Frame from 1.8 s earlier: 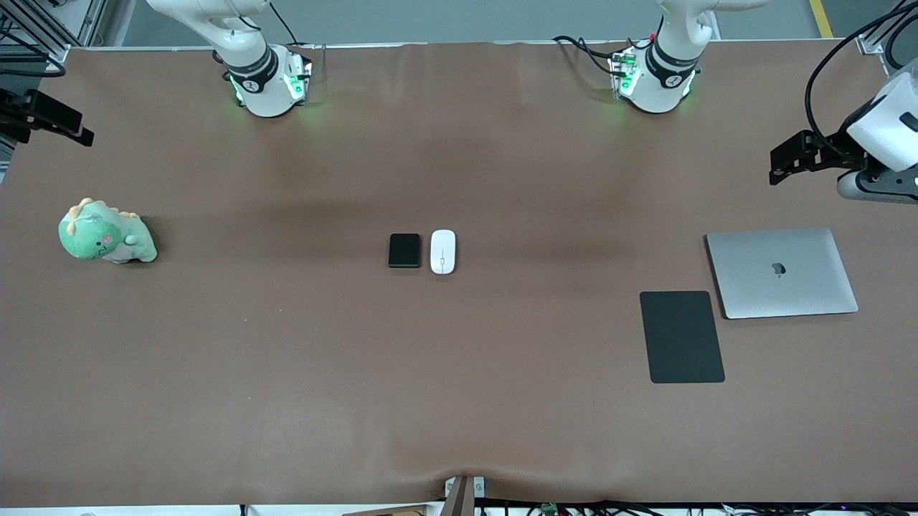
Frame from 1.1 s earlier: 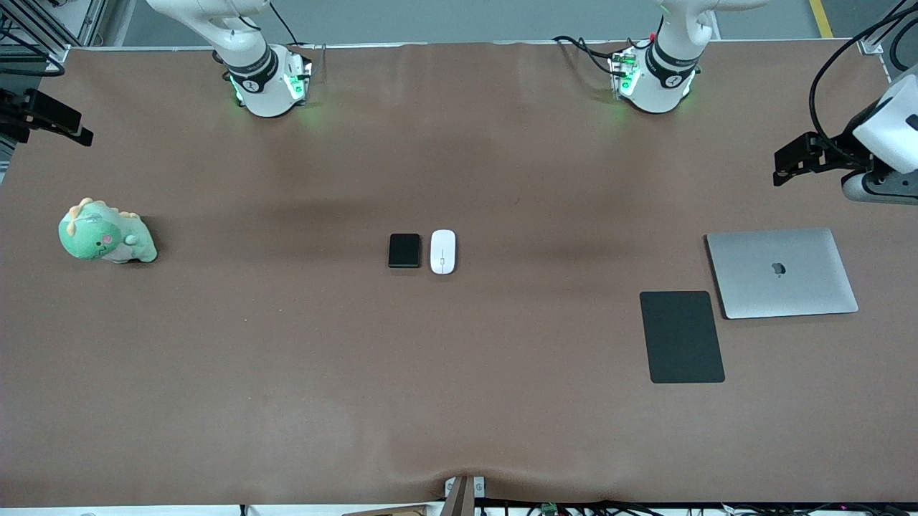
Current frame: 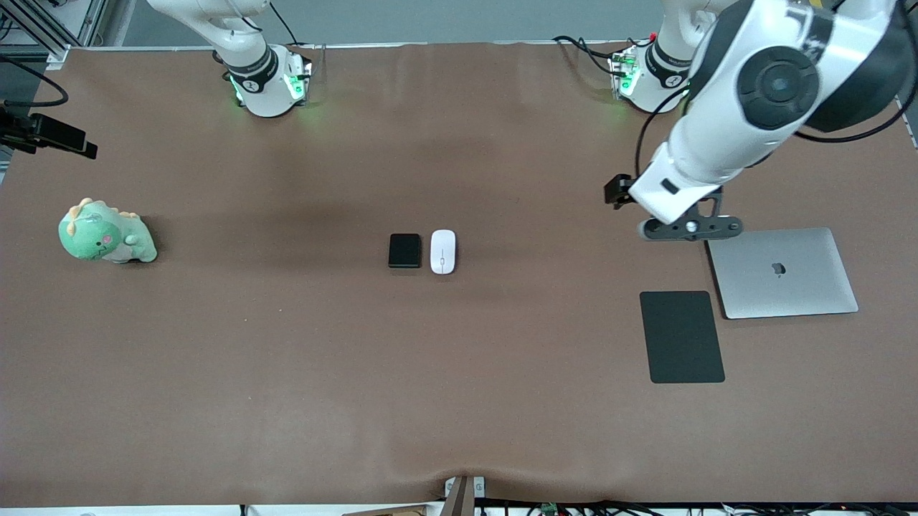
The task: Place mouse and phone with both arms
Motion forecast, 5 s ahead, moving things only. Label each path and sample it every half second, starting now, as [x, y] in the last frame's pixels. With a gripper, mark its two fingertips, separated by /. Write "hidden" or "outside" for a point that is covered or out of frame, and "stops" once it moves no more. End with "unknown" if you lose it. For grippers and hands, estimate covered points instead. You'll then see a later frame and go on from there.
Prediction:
white computer mouse: [443, 251] [443, 251] [443, 251] [443, 251] [443, 251] [443, 251] [443, 251] [443, 251] [440, 254] [450, 265] [498, 269]
robot's left gripper: [617, 204]/[670, 203] [564, 217]/[613, 212] [513, 230]/[558, 222] [471, 233]/[513, 225] [449, 237]/[489, 231] [424, 239]/[462, 236] [423, 244]/[459, 244] [426, 246]/[461, 246] [427, 249]/[450, 249] [434, 259]/[460, 258] [478, 257]/[507, 257]
robot's right gripper: [39, 148]/[94, 153] [46, 155]/[101, 159] [51, 159]/[106, 163] [60, 166]/[114, 169] [74, 182]/[128, 184] [93, 194]/[145, 196] [115, 203]/[164, 206] [145, 215]/[192, 217] [190, 219]/[237, 221] [240, 229]/[283, 233] [288, 234]/[329, 239]

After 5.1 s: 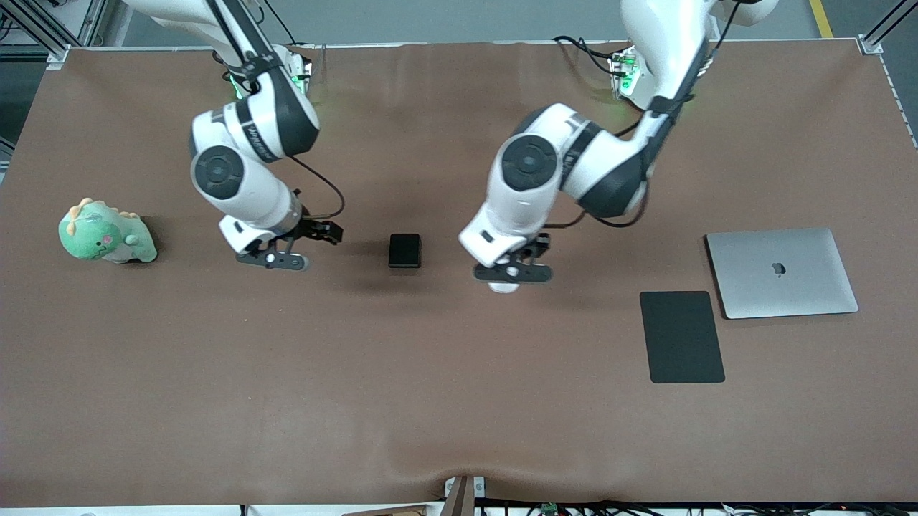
white computer mouse: [503, 269] [569, 286] [634, 302] [695, 317] [689, 329] [682, 341] [678, 347] stops
small black phone: [404, 249] [404, 249] [404, 249] [404, 249] [404, 250] [404, 251] [393, 254] [367, 259] [327, 262] [287, 261] [252, 263]
robot's left gripper: [488, 258]/[517, 259] [593, 274]/[623, 276] [668, 289]/[698, 291] [678, 308]/[707, 309] [667, 322]/[695, 323] [667, 334]/[693, 334] [662, 345]/[689, 344] [663, 350]/[702, 349] [689, 320]/[733, 321] [722, 255]/[773, 259] [748, 208]/[805, 213]
robot's right gripper: [295, 235]/[335, 240] [343, 240]/[380, 246] [370, 234]/[405, 240] [382, 238]/[417, 242] [387, 240]/[422, 244] [389, 243]/[423, 246] [388, 247]/[417, 249] [352, 249]/[381, 255] [310, 253]/[339, 260] [276, 250]/[305, 256] [236, 254]/[265, 258]

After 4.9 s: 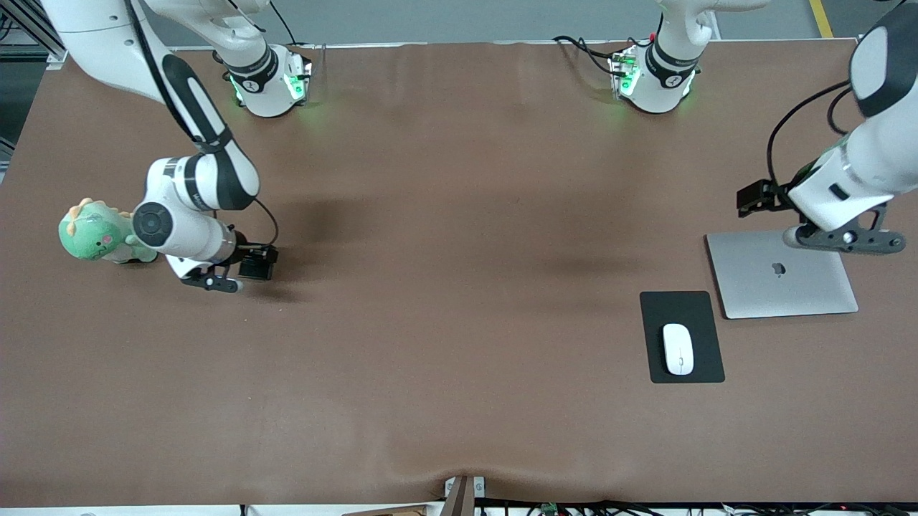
small black phone: [257, 262] [229, 264] [214, 265] stops
robot's left gripper: [741, 214]/[797, 219] [767, 194]/[829, 202] [771, 187]/[833, 195] [776, 176]/[839, 183] [778, 177]/[841, 182] [779, 173]/[843, 179] stops
robot's right gripper: [245, 253]/[274, 257] [200, 258]/[228, 261] [199, 259]/[228, 261] [189, 256]/[223, 259] [144, 253]/[183, 255] [84, 244]/[132, 246] [54, 234]/[108, 234] [22, 190]/[82, 190] [38, 167]/[95, 167] [41, 160]/[96, 162] [43, 160]/[99, 161]

